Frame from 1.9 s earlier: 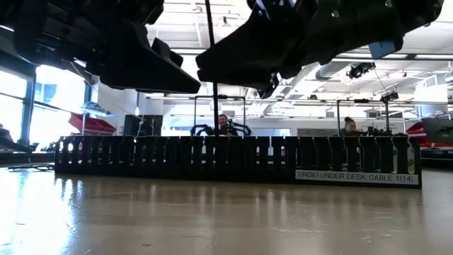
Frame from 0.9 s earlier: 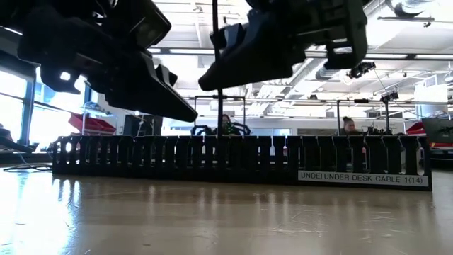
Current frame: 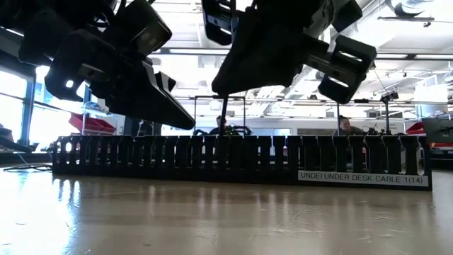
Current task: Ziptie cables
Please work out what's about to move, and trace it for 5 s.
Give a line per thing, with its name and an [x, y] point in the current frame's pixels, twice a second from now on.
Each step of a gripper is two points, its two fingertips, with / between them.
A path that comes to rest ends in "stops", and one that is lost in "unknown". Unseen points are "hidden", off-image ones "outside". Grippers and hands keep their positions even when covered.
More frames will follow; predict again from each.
black slotted cable tray: [241, 160] [241, 160] [236, 161] [239, 161] [265, 161] [194, 158] [194, 158] [194, 158] [204, 157] [225, 157] [225, 157]
long black zip tie: [227, 86] [221, 106] [188, 173] [178, 172] [166, 177] [131, 152] [150, 135] [168, 118] [183, 130] [217, 92] [217, 85]
bundle of cables: [225, 166] [225, 166] [219, 166] [222, 166] [246, 166] [185, 164] [190, 164] [196, 164] [205, 164] [226, 161] [224, 161]
robot's left gripper: [195, 125]/[194, 125] [193, 129]/[192, 129] [174, 120]/[173, 120] [168, 131]/[167, 131] [205, 138]/[204, 139] [160, 126]/[159, 126] [156, 108]/[155, 108] [152, 111]/[151, 111] [141, 117]/[140, 117] [142, 114]/[141, 114] [149, 106]/[148, 107]
robot's right gripper: [221, 89]/[221, 89] [208, 127]/[208, 127] [198, 161]/[198, 161] [197, 160]/[197, 160] [215, 165]/[215, 165] [169, 156]/[169, 156] [148, 154]/[148, 154] [144, 118]/[144, 118] [182, 141]/[182, 141] [217, 120]/[217, 120] [222, 131]/[222, 130]

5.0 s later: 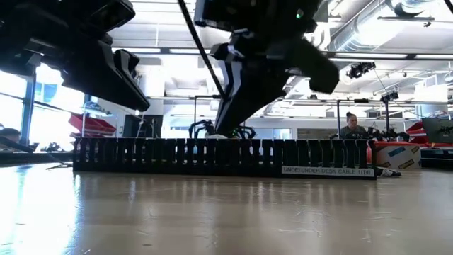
long black zip tie: [217, 85] [217, 96] [218, 87] [218, 78] [220, 74] stops
long black tray cover: hidden hidden hidden hidden hidden hidden hidden hidden [231, 108] [223, 120] [222, 122]
robot's left gripper: [149, 106]/[148, 107] [155, 99]/[153, 99] [170, 105]/[168, 105] [143, 91]/[142, 90] [120, 106]/[119, 106] [121, 101]/[120, 101] [125, 72]/[125, 71] [126, 49]/[126, 49] [120, 63]/[120, 63] [109, 96]/[109, 96] [107, 108]/[107, 108]
robot's right gripper: [222, 131]/[222, 130] [262, 75]/[247, 76] [223, 99]/[224, 101] [166, 134]/[171, 133] [150, 172]/[158, 167] [164, 189]/[170, 186] [178, 163]/[185, 161] [175, 99]/[184, 105] [159, 108]/[171, 117] [154, 119]/[167, 125] [154, 127]/[166, 132]

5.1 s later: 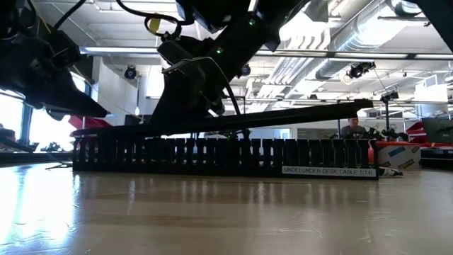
long black zip tie: [221, 74] [226, 72] [228, 72] [227, 72] [228, 73] stops
robot's left gripper: [106, 112]/[106, 112] [106, 125]/[106, 125] [106, 119]/[106, 119] [108, 121]/[108, 121] [115, 112]/[115, 112] [116, 124]/[116, 124] [116, 121]/[116, 121] [117, 130]/[117, 130] [126, 119]/[126, 119] [125, 123]/[125, 123] [124, 125]/[124, 125]
robot's right gripper: [154, 127]/[166, 132] [153, 127]/[165, 132] [153, 127]/[164, 132] [152, 126]/[164, 130] [149, 124]/[162, 127] [153, 132]/[165, 134] [146, 123]/[158, 128] [150, 128]/[163, 132] stops

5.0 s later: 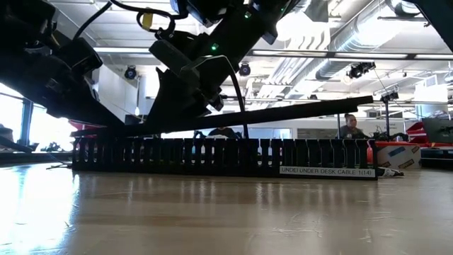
black slotted cable tray: [225, 157] [225, 157] [225, 157] [231, 158] stops
long black zip tie: [231, 73] [231, 73] [231, 73] [222, 69] [202, 134] [192, 129] [193, 121] [195, 125] [194, 119] [193, 110] [193, 112]
bundle of cables: [225, 164] [225, 164] [225, 164] [233, 164] [234, 164] [233, 164] [235, 165] stops
long black tray cover: [222, 120] [222, 120] [224, 123] [227, 128] [228, 133] stops
robot's left gripper: [124, 125]/[124, 125] [122, 128]/[122, 128] [122, 132]/[122, 132] [120, 142]/[120, 142] [120, 146]/[120, 146] [138, 113]/[138, 113] [140, 145]/[140, 145] [140, 149]/[140, 149] [141, 144]/[141, 144] [173, 87]/[173, 87] [187, 109]/[187, 109]
robot's right gripper: [151, 126]/[165, 130] [152, 127]/[165, 130] [154, 128]/[167, 132] [156, 131]/[169, 134] [154, 145]/[168, 147] [153, 147]/[167, 149] [154, 148]/[168, 149] [150, 123]/[170, 127] [250, 82]/[255, 87] [253, 110]/[255, 114] [231, 108]/[233, 114]

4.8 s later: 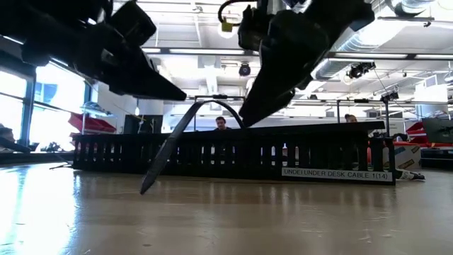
black slotted cable tray: [234, 158] [234, 158] [234, 158] [234, 158] [234, 158] [232, 158] [226, 158] [222, 158] [219, 157] stops
long black zip tie: [193, 112] [193, 113] [191, 138] [186, 140] [180, 137] [177, 139] [177, 150] [179, 162] [185, 174] [188, 174] [190, 174]
bundle of cables: [237, 164] [237, 164] [237, 164] [237, 164] [237, 164] [234, 164] [227, 164] [221, 164] [217, 164] stops
long black tray cover: [229, 134] [229, 134] [229, 134] [229, 134] [229, 134] [227, 134] [222, 135] [218, 137] [216, 139] stops
robot's left gripper: [186, 96]/[186, 96] [187, 114]/[187, 114] [191, 113]/[191, 113] [204, 93]/[204, 93] [204, 89]/[204, 89] [233, 114]/[233, 114] [242, 131]/[242, 131] [235, 144]/[235, 144] [232, 149]/[232, 149] stops
robot's right gripper: [244, 115]/[244, 125] [221, 94]/[223, 106] [241, 125]/[237, 129] [250, 124]/[242, 126] [251, 155]/[244, 148] [245, 152]/[246, 150] [246, 152]/[246, 150] [246, 153]/[245, 151] [256, 128]/[249, 128] [288, 85]/[290, 93] [299, 132]/[299, 133]

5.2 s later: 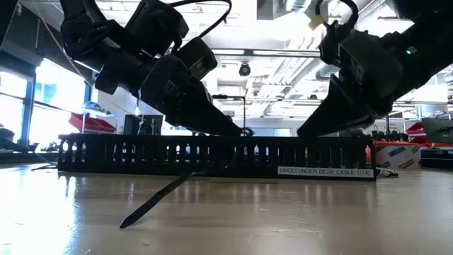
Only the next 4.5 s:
long black zip tie: [191, 174] [205, 174] [229, 175] [260, 175] [204, 167] [202, 167] [202, 164] [202, 161] stops
bundle of cables: [215, 164] [212, 163] [210, 163] [208, 163] [217, 163] [219, 162] [221, 162] [222, 161] [228, 161] [228, 161]
long black tray cover: [214, 140] [213, 140] [214, 140] [214, 140] [221, 140] [222, 140] [223, 142] stops
robot's left gripper: [232, 150]/[232, 150] [240, 136]/[240, 136] [173, 82]/[173, 82] [56, 139]/[56, 139] [102, 155]/[102, 155] [81, 138]/[81, 138] [122, 116]/[122, 116] [141, 145]/[141, 145] [159, 113]/[159, 113] [113, 64]/[113, 64]
robot's right gripper: [303, 149]/[303, 149] [316, 141]/[316, 141] [316, 105]/[316, 105] [389, 128]/[389, 128] [368, 168]/[368, 168] [389, 149]/[389, 149] [313, 101]/[313, 101] [280, 147]/[280, 147] [279, 114]/[279, 114] [327, 41]/[327, 41]

